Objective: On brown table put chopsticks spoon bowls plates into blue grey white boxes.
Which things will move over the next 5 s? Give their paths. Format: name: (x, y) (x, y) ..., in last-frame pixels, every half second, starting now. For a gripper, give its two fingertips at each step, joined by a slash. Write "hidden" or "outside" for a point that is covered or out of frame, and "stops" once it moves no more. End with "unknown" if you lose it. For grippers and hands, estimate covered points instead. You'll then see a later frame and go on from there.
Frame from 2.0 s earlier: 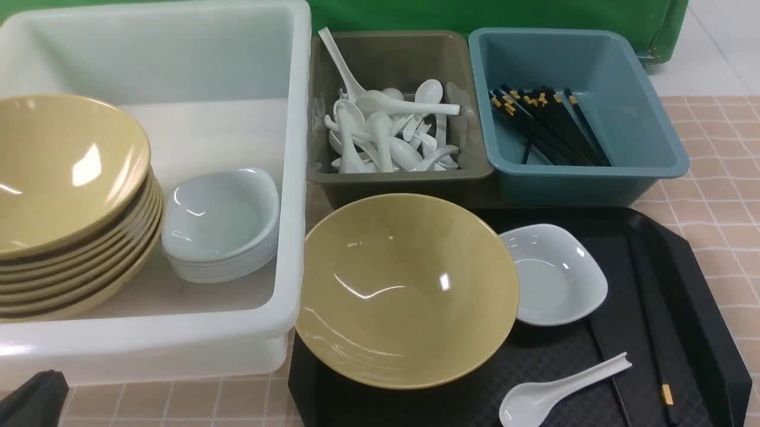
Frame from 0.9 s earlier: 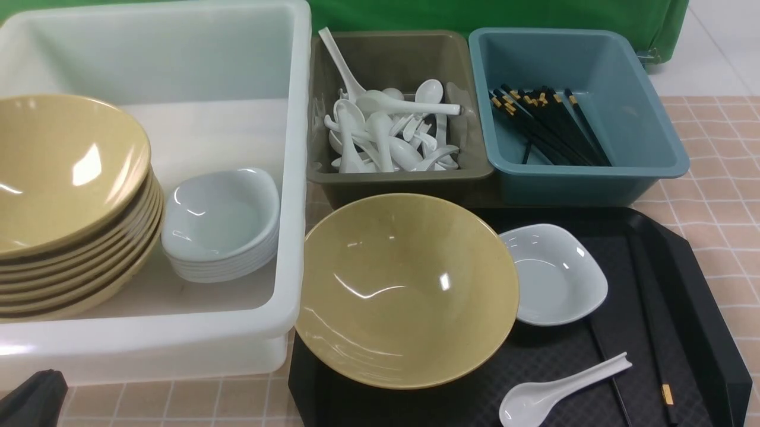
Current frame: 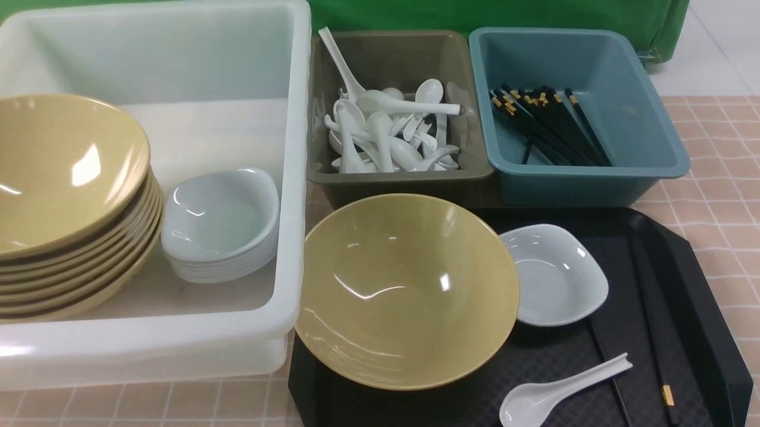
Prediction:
large yellow bowl: (406, 291) (406, 291) (406, 291) (410, 293) (431, 302) (448, 310) (450, 310) (461, 311) (419, 246) (248, 114) (34, 134)
small white dish: (550, 274) (550, 274) (550, 274) (550, 274) (554, 274) (560, 272) stops
white soup spoon: (559, 391) (559, 391) (559, 391) (559, 391) (559, 391) (559, 391) (560, 392) (561, 392) (556, 389) (543, 380) (547, 381)
black chopstick with gold band: (597, 342) (597, 342) (597, 342) (597, 342) (599, 341) (607, 340) (607, 340) stops
robot's left gripper: outside outside (335, 164)/(335, 164) (449, 284)/(449, 284) (548, 347)/(548, 347) (430, 219)/(457, 246) (387, 210)/(420, 247) (386, 258)/(413, 276) (399, 208)/(400, 209) outside/(69, 0) outside
robot's right gripper: outside outside outside outside (759, 354)/outside (759, 354)/outside (759, 353)/outside outside outside outside (752, 351)/(757, 349)

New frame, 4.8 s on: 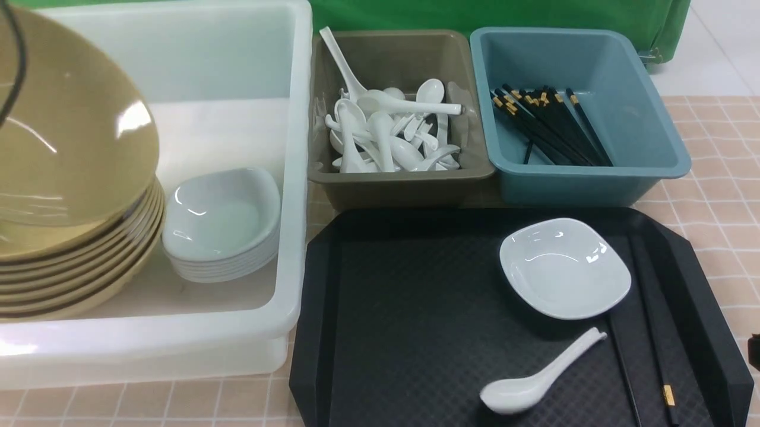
large yellow bowl: (31, 116) (39, 160) stops
small white dish: (564, 268) (564, 268) (564, 268) (556, 271) (549, 274) (544, 275) (533, 277) (484, 226) (327, 89) (213, 185) (221, 209)
white soup spoon: (539, 377) (559, 387) (537, 377) (541, 379) (545, 381) (546, 381) (543, 380) (546, 381) (557, 385) (537, 374) (549, 383)
robot's right gripper: (759, 349)/outside (747, 354)/(752, 351) (660, 390)/(685, 378) (582, 249)/(622, 231) (579, 272)/(598, 266) (590, 244)/(595, 243) (550, 273)/(572, 270) (555, 258)/(562, 257) (381, 62)/(388, 60) (243, 146)/(257, 139) (381, 113)/(414, 92)

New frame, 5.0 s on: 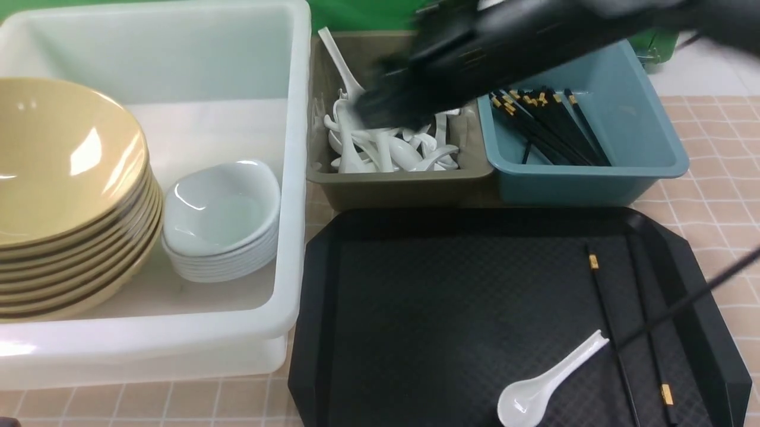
white soup spoon: (549, 383) (539, 379) (530, 374) (527, 369) (534, 370) (518, 339) (462, 247) (406, 155) stops
black chopstick with gold band: (650, 327) (650, 327) (650, 327) (650, 327) (650, 327) (650, 327) (650, 327) (650, 327) (650, 327) (642, 327) (610, 331)
robot's right gripper: (381, 113)/(414, 92) (539, 355)/(566, 329) outside/(501, 391) (483, 401)/(486, 394) (503, 397)/(512, 357) (477, 340)/(481, 332) (362, 35)/(382, 20) (487, 161)/(525, 150) (592, 327)/(635, 316) (603, 317)/(648, 309) (576, 329)/(594, 321)

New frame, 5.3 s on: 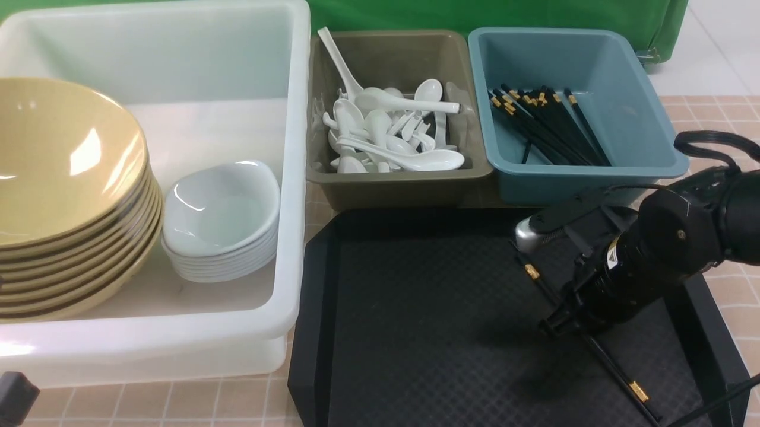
black chopstick with gold band: (590, 333) (602, 328) (606, 311) (602, 262) (560, 77) (544, 134) stops
black chopstick with gold band: (588, 339) (584, 344) (584, 344) (584, 344) (584, 344) (583, 346) (581, 352) (607, 23) (531, 77) (588, 128) (595, 128)
robot's right gripper: (566, 327)/(576, 321) (575, 274)/(578, 272) (583, 329)/(602, 319) (588, 235)/(592, 233) (561, 5)/outside (556, 268)/(582, 253) (545, 322)/(550, 318) outside outside outside outside

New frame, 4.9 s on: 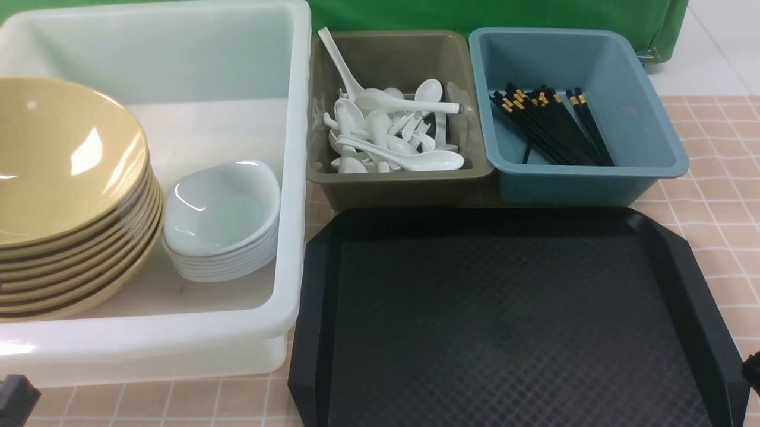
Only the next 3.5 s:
robot's left gripper: outside outside outside (10, 309)/(12, 309) (68, 392)/(70, 392) stops
robot's right gripper: (759, 366)/outside outside outside stops

